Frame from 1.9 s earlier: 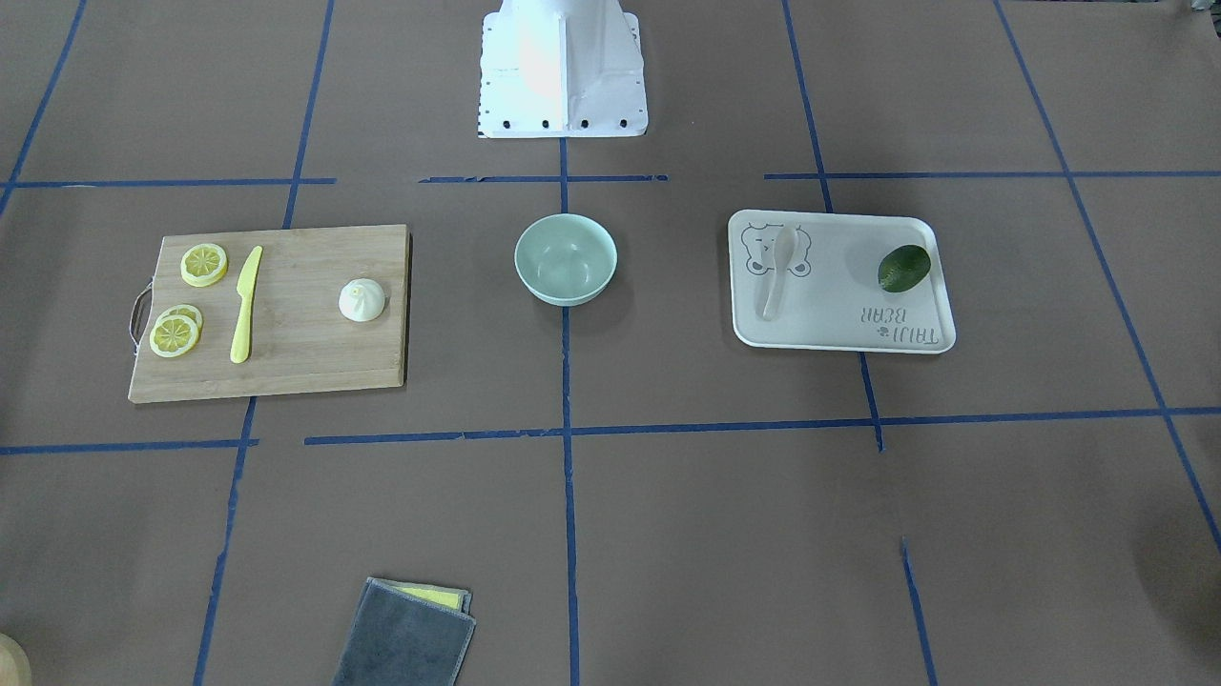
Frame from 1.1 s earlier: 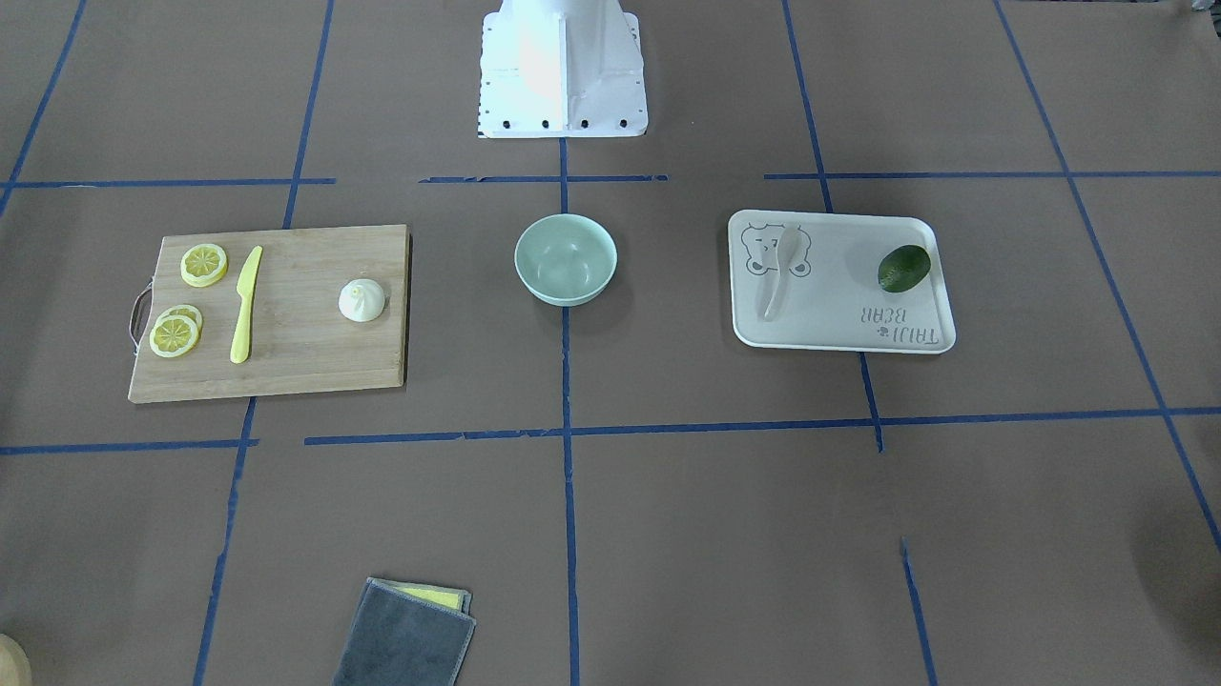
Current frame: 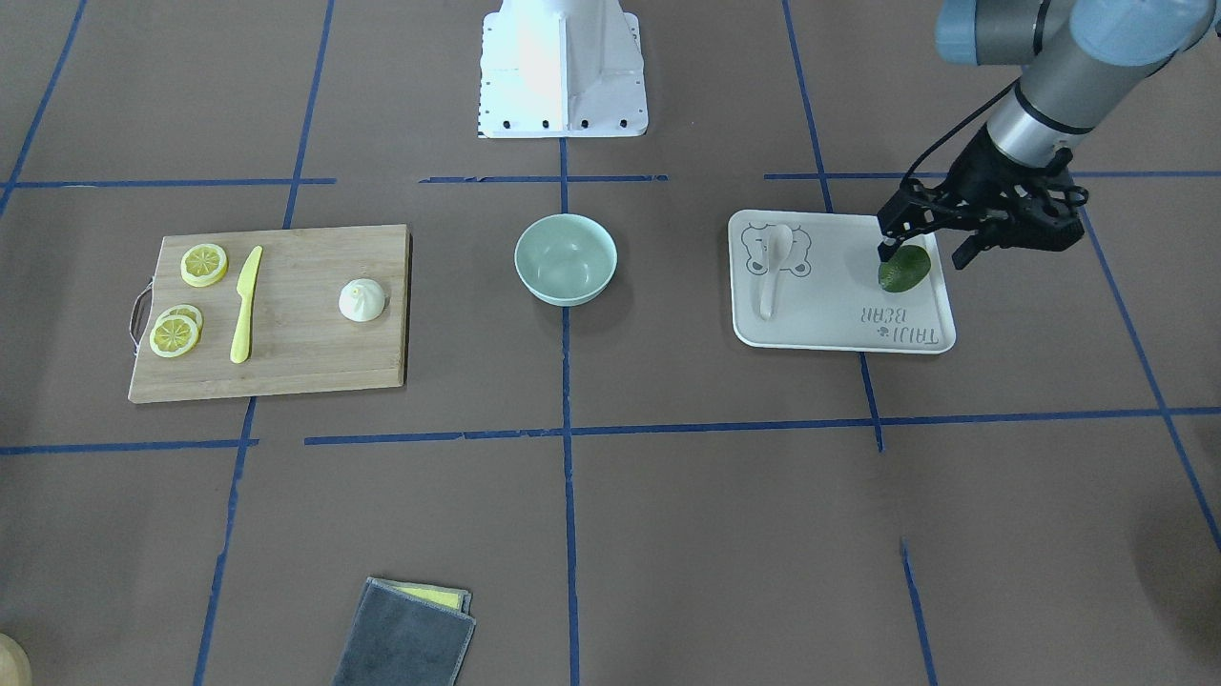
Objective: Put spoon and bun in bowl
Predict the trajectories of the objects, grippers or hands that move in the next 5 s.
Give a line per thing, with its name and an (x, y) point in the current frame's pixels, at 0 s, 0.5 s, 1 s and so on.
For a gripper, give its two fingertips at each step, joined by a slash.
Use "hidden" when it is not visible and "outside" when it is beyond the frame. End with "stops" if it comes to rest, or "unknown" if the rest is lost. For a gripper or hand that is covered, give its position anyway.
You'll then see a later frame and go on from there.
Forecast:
white spoon: (776, 269) (775, 269) (773, 269) (771, 269) (770, 269) (769, 269) (771, 268) (778, 263) (751, 259) (704, 257) (656, 254)
robot's left gripper: (955, 266)/(886, 258) (851, 275)/(787, 270) (813, 293)/(755, 288) (799, 294)/(748, 291) (789, 291)/(748, 288) (778, 289)/(752, 287) (769, 287)/(762, 287) (783, 277)/(778, 277) (756, 268)/(751, 268) (682, 275)/(678, 275) (655, 278)/(650, 278)
robot's right gripper: outside outside outside outside outside (5, 290)/outside (79, 286)/(2, 286) (200, 288)/(124, 286) (300, 293)/(228, 291) (362, 290)/(293, 288) (379, 290)/(312, 288)

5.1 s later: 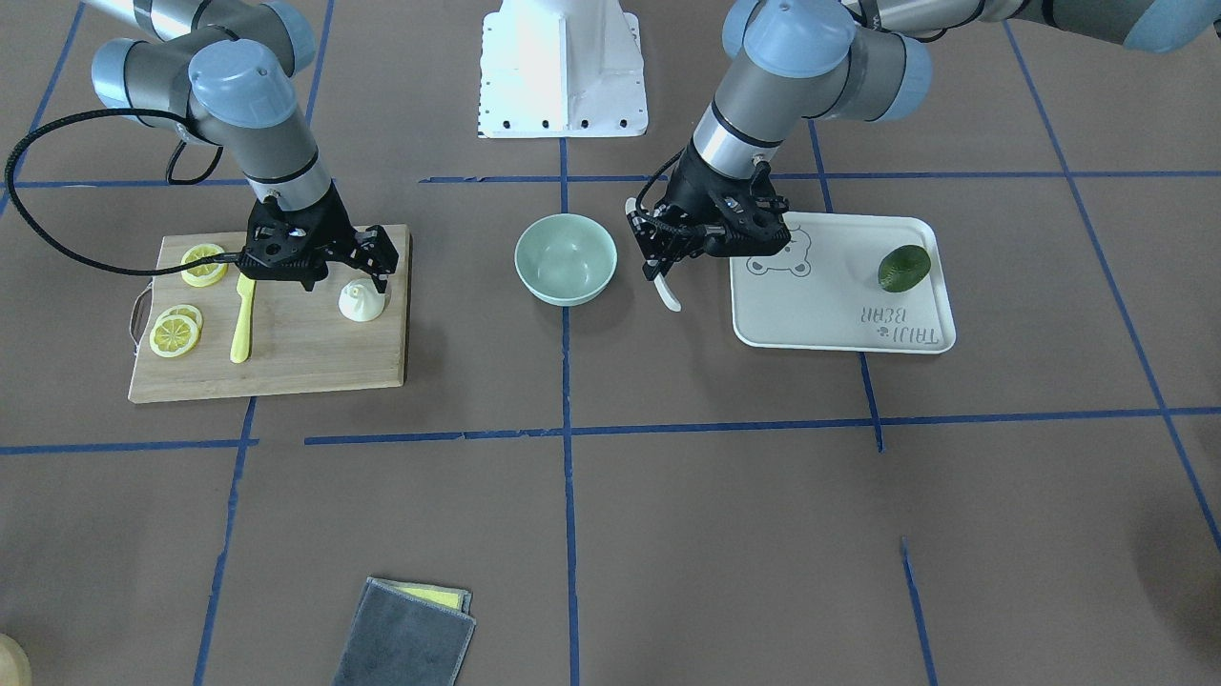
white spoon: (651, 253) (636, 253) (621, 253) (600, 253) (568, 255) (568, 268) (568, 280) stops
white bun: (363, 299) (362, 301) (361, 302) (359, 306) (354, 316) (363, 314) (372, 313) (448, 279) (522, 248) (544, 246) (566, 244)
robot's left gripper: (652, 277)/(647, 277) (642, 274)/(637, 275) (629, 270)/(624, 270) (605, 275)/(601, 275) (566, 276)/(562, 277) (576, 293)/(572, 294) (593, 288)/(560, 290) (684, 277)/(621, 276) (833, 300)/(760, 296) (1000, 329)/(917, 325) (1129, 346)/(1039, 339)
robot's right gripper: (380, 290)/(314, 288) (390, 292)/(326, 290) (387, 296)/(339, 295) (376, 302)/(344, 301) (373, 311)/(340, 311) (376, 309)/(344, 309) (393, 307)/(360, 307) (462, 279)/(430, 279) (557, 240)/(524, 241) (599, 234)/(543, 236) (579, 233)/(512, 234)

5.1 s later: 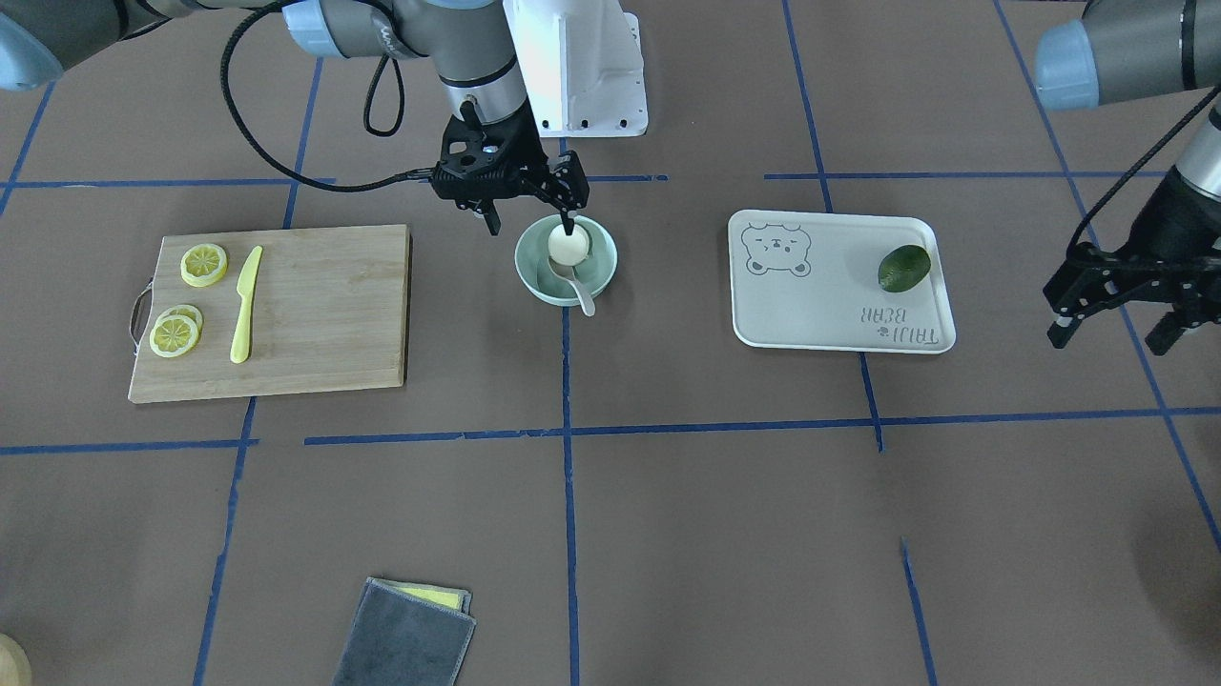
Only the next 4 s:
robot's left gripper: (1148, 348)/(1056, 341) outside/(1169, 330) outside outside outside outside stops
robot's right gripper: (569, 233)/(501, 233) (417, 248)/(337, 250) (173, 281)/(78, 291) outside outside outside outside outside outside

